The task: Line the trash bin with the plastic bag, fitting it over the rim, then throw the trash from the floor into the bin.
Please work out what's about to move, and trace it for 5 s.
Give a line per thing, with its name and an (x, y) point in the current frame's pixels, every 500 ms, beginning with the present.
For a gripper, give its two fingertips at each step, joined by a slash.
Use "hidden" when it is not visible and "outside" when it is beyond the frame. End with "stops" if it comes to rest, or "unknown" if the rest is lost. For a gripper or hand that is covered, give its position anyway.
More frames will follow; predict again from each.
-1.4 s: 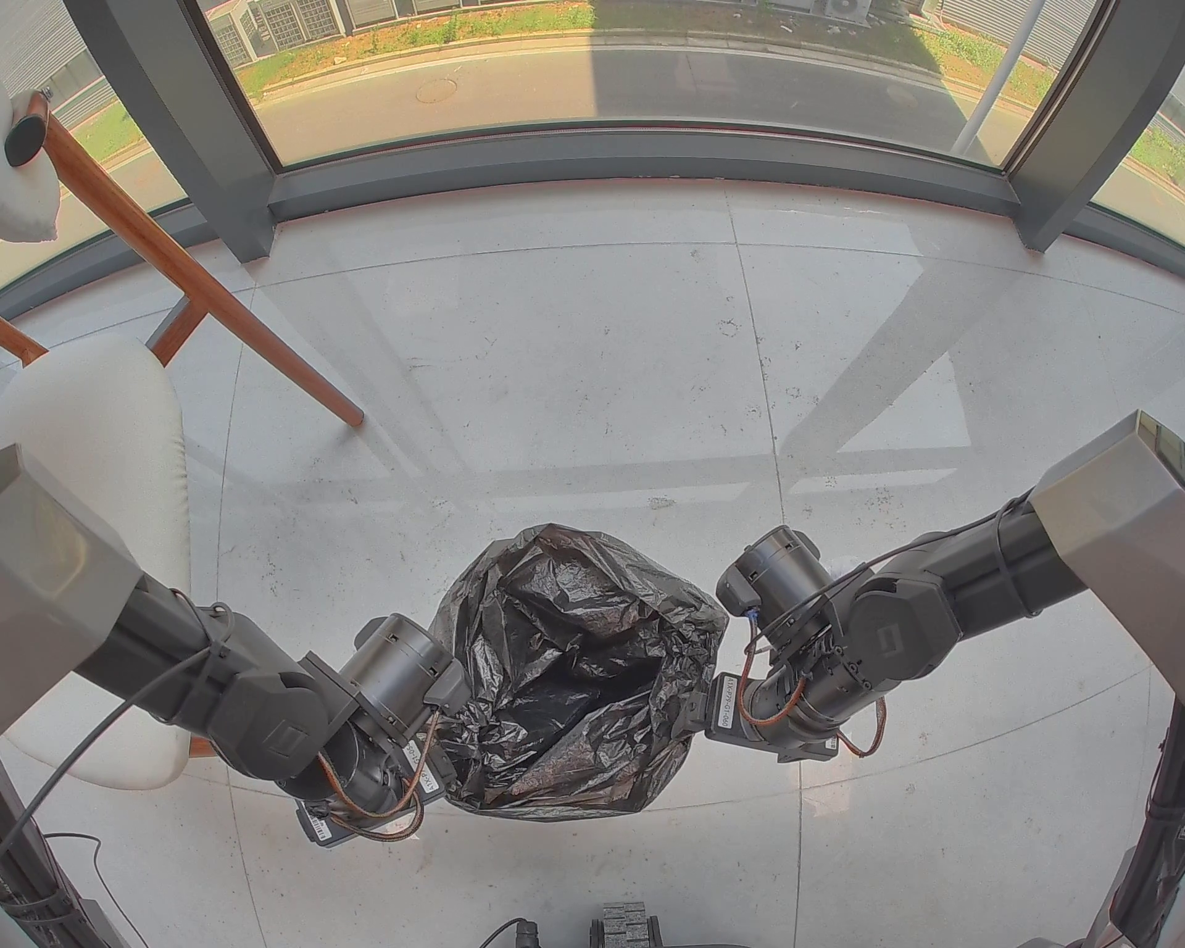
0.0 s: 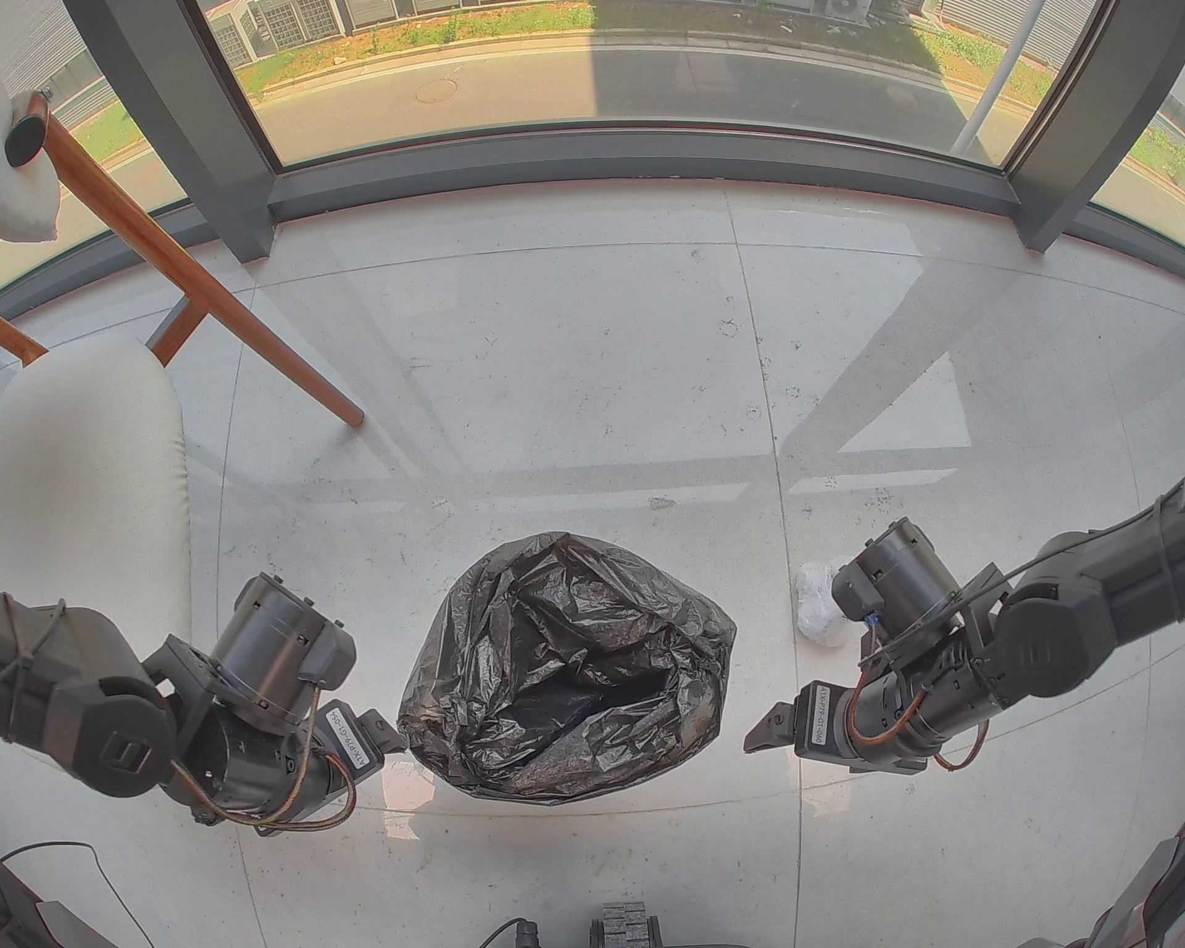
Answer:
robot's left gripper: (305, 803)/(395, 746) (325, 724)/(404, 643) (344, 671)/(424, 592) (371, 679)/(457, 611) (368, 692)/(454, 626) (367, 696)/(452, 630) (364, 700)/(450, 636) (362, 703)/(447, 638) (361, 708)/(446, 644) (345, 711)/(428, 645) (347, 711)/(432, 645)
robot's right gripper: (752, 751)/(852, 770) (718, 660)/(813, 695) (705, 600)/(795, 631) (673, 620)/(764, 608) (672, 622)/(756, 599) (707, 602)/(714, 600) (690, 584)/(695, 583) (715, 555)/(728, 554) (734, 542)/(813, 549) (855, 592)/(923, 605) (855, 601)/(919, 607)

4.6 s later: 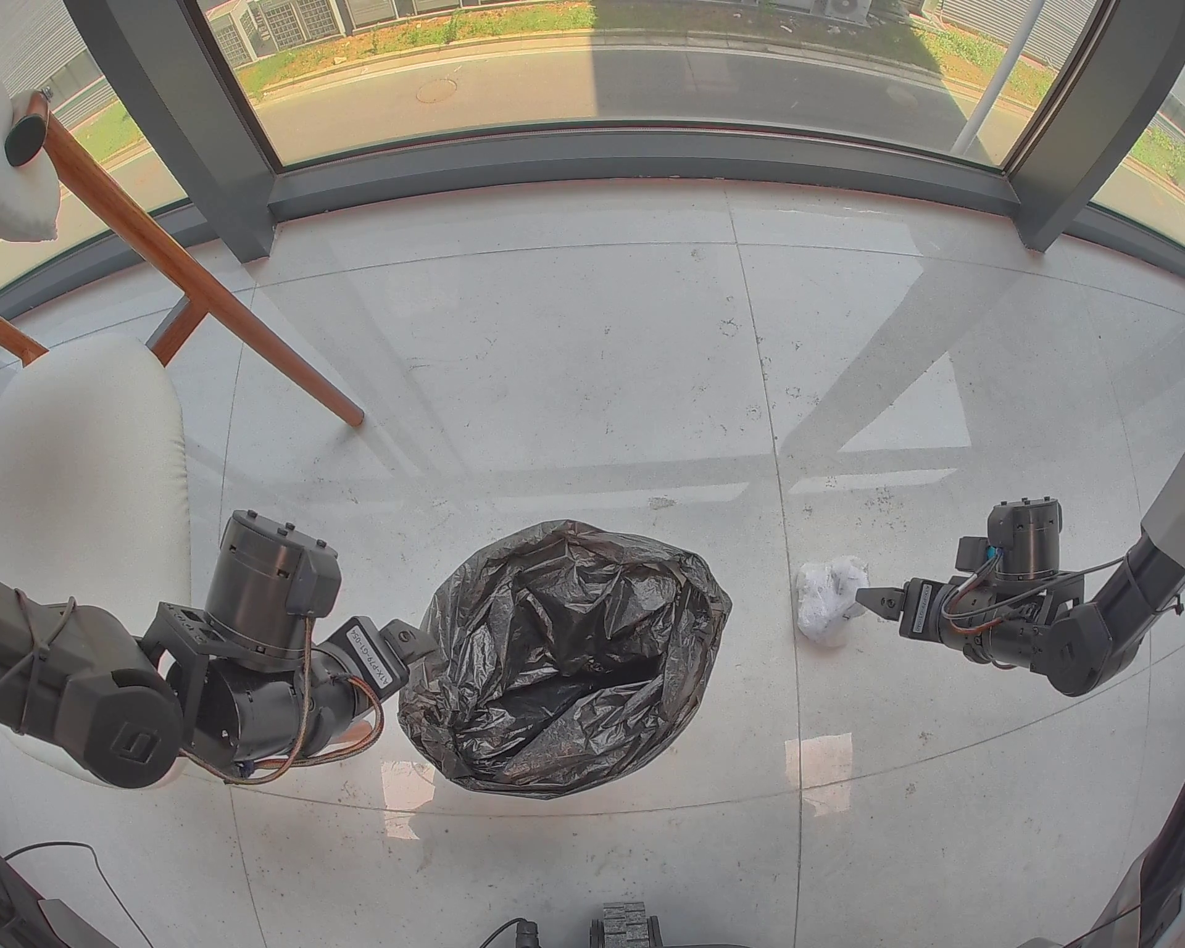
crumpled white trash: (829, 600) (829, 600) (829, 601) (827, 577) (826, 514) (704, 567) (563, 644) (566, 655) stops
robot's left gripper: (342, 712)/(426, 646) (347, 710)/(432, 644) (330, 721)/(416, 657) (329, 716)/(414, 651) (328, 714)/(413, 649) (329, 700)/(415, 636) (330, 682)/(417, 619) (318, 573)/(399, 502) (127, 533)/(181, 463) (31, 697)/(88, 680) (75, 803)/(157, 846)
robot's right gripper: (862, 599)/(928, 612) (849, 599)/(913, 605) (812, 580)/(873, 585) (838, 591)/(843, 591) (848, 492)/(854, 492) (690, 567)/(697, 565) (561, 615)/(637, 587) (773, 547)/(855, 538) (1101, 551)/(1150, 566) (1133, 729)/outside (1113, 794)/(1176, 752)

